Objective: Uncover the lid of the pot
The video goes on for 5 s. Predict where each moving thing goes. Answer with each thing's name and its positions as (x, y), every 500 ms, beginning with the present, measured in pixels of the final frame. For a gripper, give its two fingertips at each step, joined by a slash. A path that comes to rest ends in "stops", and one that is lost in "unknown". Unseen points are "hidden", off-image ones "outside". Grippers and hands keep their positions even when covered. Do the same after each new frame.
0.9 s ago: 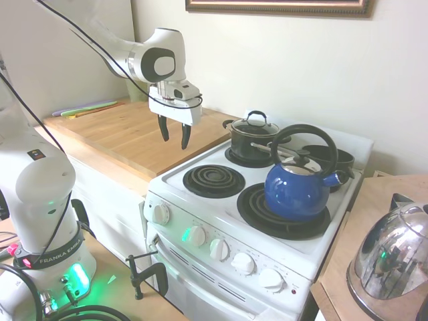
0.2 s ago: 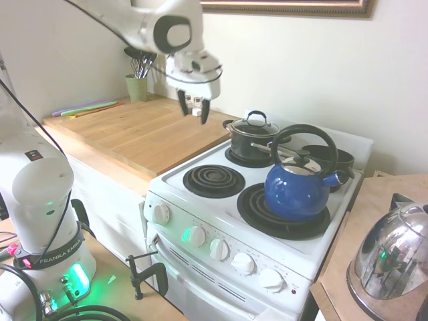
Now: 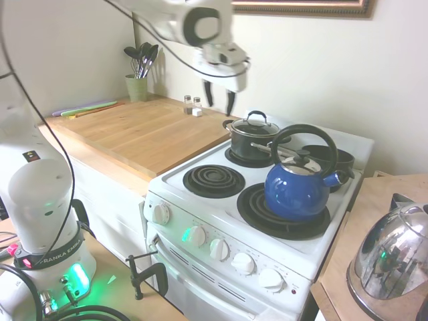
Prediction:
glass pot lid with black handle: (255, 125) (255, 125) (255, 125) (256, 125) (258, 125) (255, 121) (230, 108) (208, 109) (195, 118) (193, 123) (195, 127)
robot gripper: (211, 106)/(228, 115) (224, 109)/(237, 117) (237, 112)/(247, 118) (248, 116)/(254, 120) (251, 118)/(255, 122) (248, 115)/(251, 118) (226, 100)/(229, 102) (204, 102)/(208, 104) (189, 112)/(193, 114) (186, 118)/(190, 120) (188, 122)/(192, 123)

